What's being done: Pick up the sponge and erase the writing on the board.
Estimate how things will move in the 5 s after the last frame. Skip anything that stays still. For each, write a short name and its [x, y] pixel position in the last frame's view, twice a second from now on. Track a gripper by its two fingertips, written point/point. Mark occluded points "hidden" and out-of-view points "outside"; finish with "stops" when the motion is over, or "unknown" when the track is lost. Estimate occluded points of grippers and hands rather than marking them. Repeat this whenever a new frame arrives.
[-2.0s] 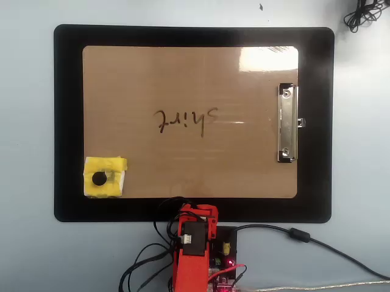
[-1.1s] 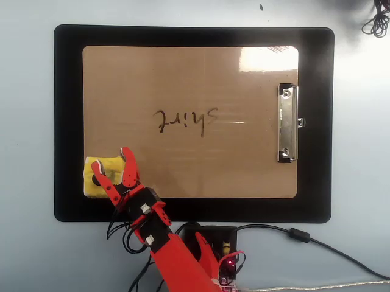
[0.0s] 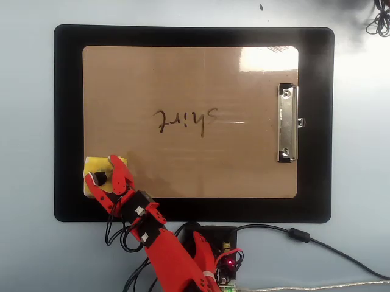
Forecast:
yellow sponge with black knob: [105, 177] [105, 177] [105, 176] [105, 176] [104, 177] [109, 176] [161, 153] [202, 123] [210, 98] [208, 100] [207, 136]
red robot gripper: [90, 173]/[111, 156] [83, 173]/[103, 156] [83, 177]/[103, 158] [86, 180]/[105, 161] [89, 178]/[100, 163] [96, 174]/[105, 163] [150, 146]/[162, 140] [194, 110]/[207, 109] [205, 81]/[216, 81] [203, 84]/[214, 84] [203, 120]/[214, 120]

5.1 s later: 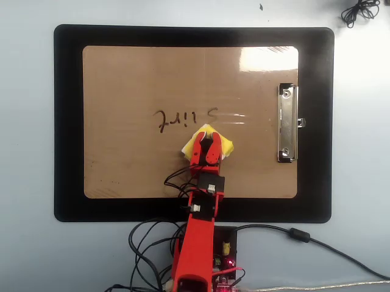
yellow sponge with black knob: [207, 149] [218, 144] [207, 145] [196, 146] [184, 132] [175, 119] [188, 154] [197, 158] [203, 145] [189, 140] [163, 138]
red robot gripper: [204, 133]/[214, 133] [215, 128]/[225, 129] [204, 129]/[214, 129] [193, 129]/[203, 129] [180, 116]/[190, 115] [169, 103]/[179, 102] [182, 138]/[192, 137] [191, 142]/[202, 142] [198, 130]/[209, 130] [184, 125]/[195, 124] [155, 124]/[165, 122]

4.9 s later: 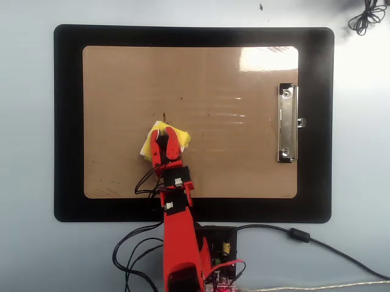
yellow sponge with black knob: [165, 144] [154, 110] [154, 114] [161, 128] [173, 135] [186, 142] [199, 143] [205, 122] [188, 101] [159, 119] [128, 140]
red robot gripper: [157, 130]/[168, 128] [145, 96]/[156, 94] [145, 100]/[155, 98] [152, 114]/[163, 111] [166, 120]/[177, 118] [180, 127]/[191, 126] [194, 128]/[205, 128] [200, 107]/[211, 108] [181, 86]/[192, 85] [151, 105]/[161, 102] [115, 128]/[126, 123]

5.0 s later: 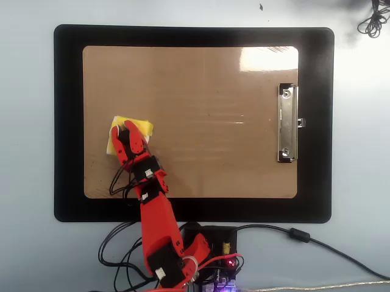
yellow sponge with black knob: [129, 137] [115, 172] [108, 175] stops
red robot gripper: [116, 126]/[127, 121] [99, 162]/[108, 155] [91, 166]/[99, 158] [85, 165]/[98, 155] [80, 165]/[101, 148] [73, 168]/[95, 150] [99, 164]/[126, 149] [159, 183]/[176, 174] [205, 198]/[214, 195] [198, 201]/[208, 200] [191, 204]/[201, 204]

